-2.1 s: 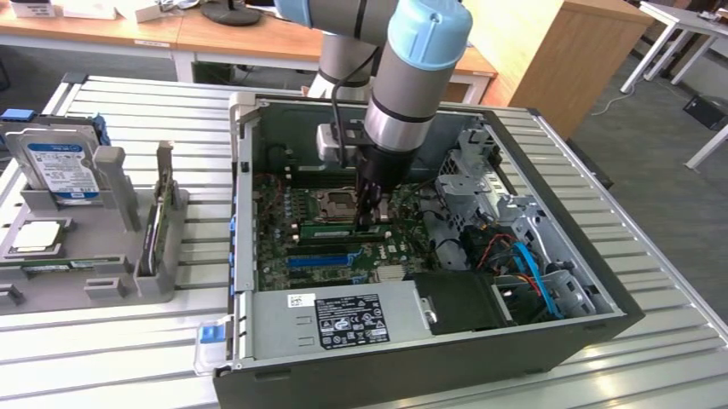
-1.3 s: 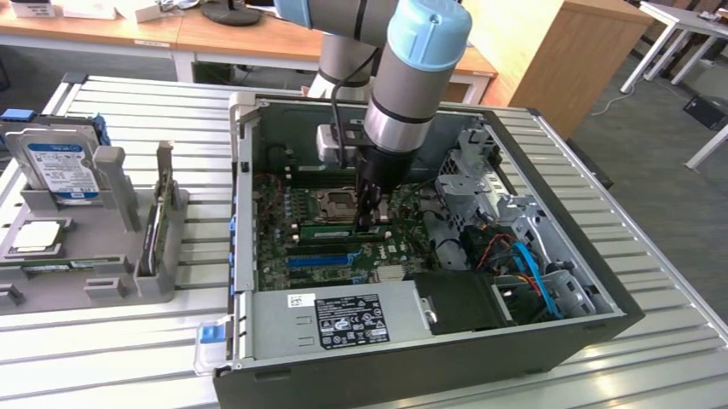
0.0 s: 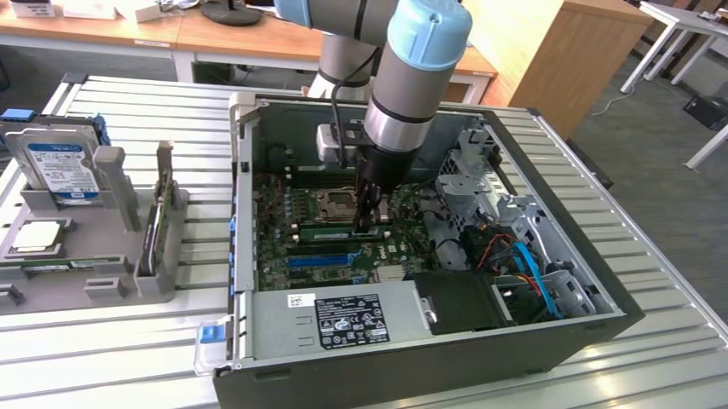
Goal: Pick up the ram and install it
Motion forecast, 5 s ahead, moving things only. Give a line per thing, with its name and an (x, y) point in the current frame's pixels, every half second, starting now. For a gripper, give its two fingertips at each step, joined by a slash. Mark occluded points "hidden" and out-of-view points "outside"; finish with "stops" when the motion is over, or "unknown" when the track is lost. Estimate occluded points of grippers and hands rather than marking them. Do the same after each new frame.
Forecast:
black robot gripper: (361, 233)/(361, 227) (361, 230)/(361, 223) (363, 226)/(363, 219) (365, 222)/(365, 215) (366, 218)/(366, 211) (367, 215)/(367, 208) stops

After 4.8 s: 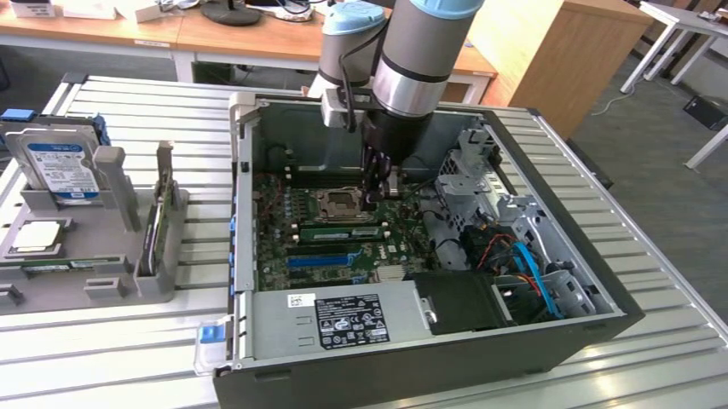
black robot gripper: (369, 211)/(369, 207) (373, 211)/(373, 207) (378, 211)/(378, 207) (382, 211)/(382, 207) (387, 210)/(387, 207) (390, 210)/(390, 207) (391, 211)/(391, 207) stops

